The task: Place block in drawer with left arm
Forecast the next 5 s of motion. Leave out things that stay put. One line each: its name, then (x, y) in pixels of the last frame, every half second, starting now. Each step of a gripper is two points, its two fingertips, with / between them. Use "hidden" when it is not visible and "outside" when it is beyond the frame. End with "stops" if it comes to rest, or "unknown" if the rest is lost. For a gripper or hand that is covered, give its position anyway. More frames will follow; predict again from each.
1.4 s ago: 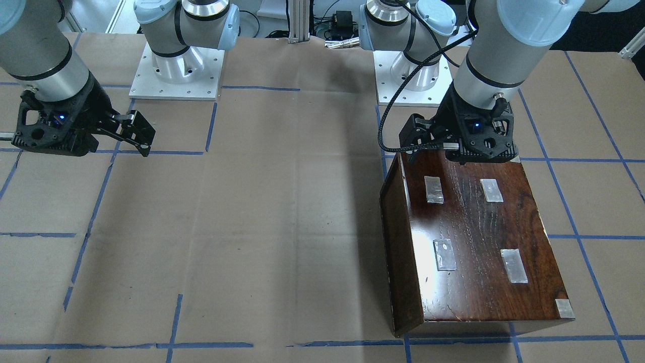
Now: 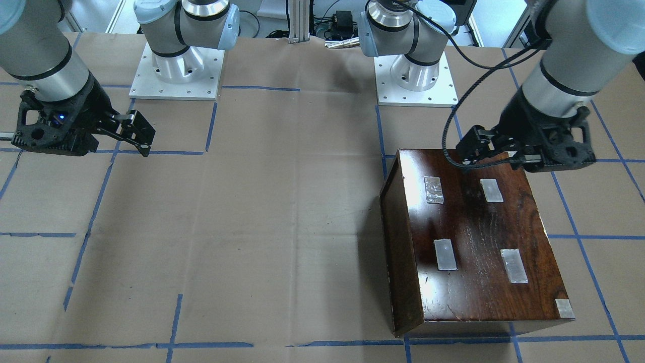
robot's left gripper: (510, 166)/(465, 169) (594, 178)/(555, 180) (618, 187)/(582, 186) (605, 197)/(570, 190) (594, 212)/(561, 204) (581, 222)/(551, 215) (571, 232)/(543, 225) (566, 239)/(538, 233) (568, 243)/(540, 237) (575, 247)/(546, 241) (588, 243)/(560, 238)

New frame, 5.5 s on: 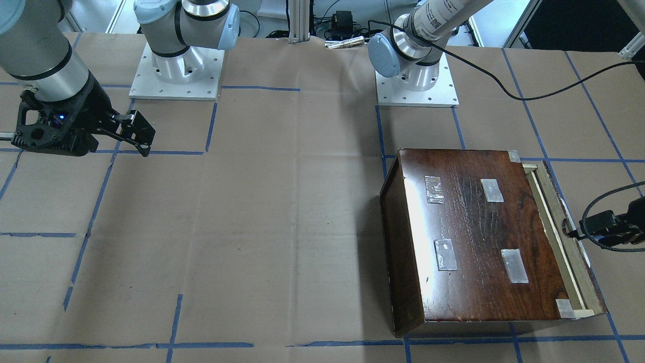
light wooden drawer: (519, 240) (527, 240) (536, 240) (544, 240) (547, 240) stops
robot's left gripper: (599, 245)/(570, 239) (606, 243)/(578, 238) (616, 242)/(588, 236) (625, 242)/(596, 237) (638, 240)/(608, 234) outside/(620, 234) outside outside outside outside outside

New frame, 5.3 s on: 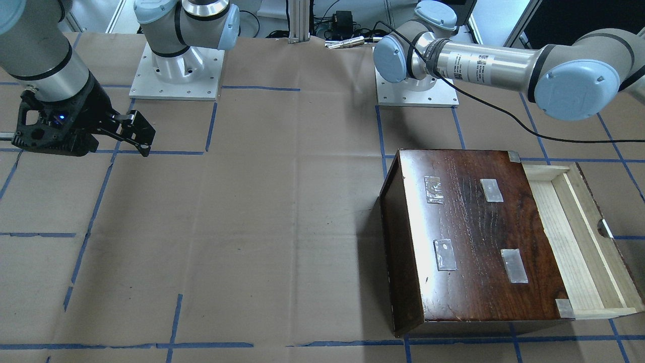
yellow block: hidden hidden hidden hidden (633, 211) (615, 219) (595, 228) (574, 238) (567, 239) (563, 238) (559, 237)
robot's left gripper: outside outside outside outside outside/(635, 205) (604, 216)/(583, 218) (578, 226)/(557, 227) (571, 235)/(550, 236) (597, 228)/(560, 231) (598, 203)/(559, 207) (550, 173)/(511, 181)

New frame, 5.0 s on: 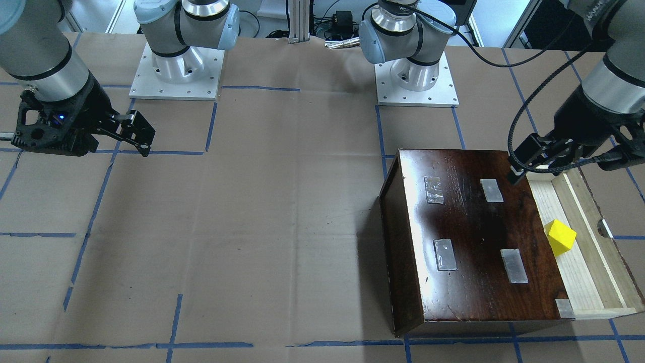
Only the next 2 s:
robot's left gripper: (550, 174)/(512, 182) (499, 158)/(459, 165) (461, 148)/(417, 154) (455, 148)/(410, 151) (447, 145)/(401, 141)

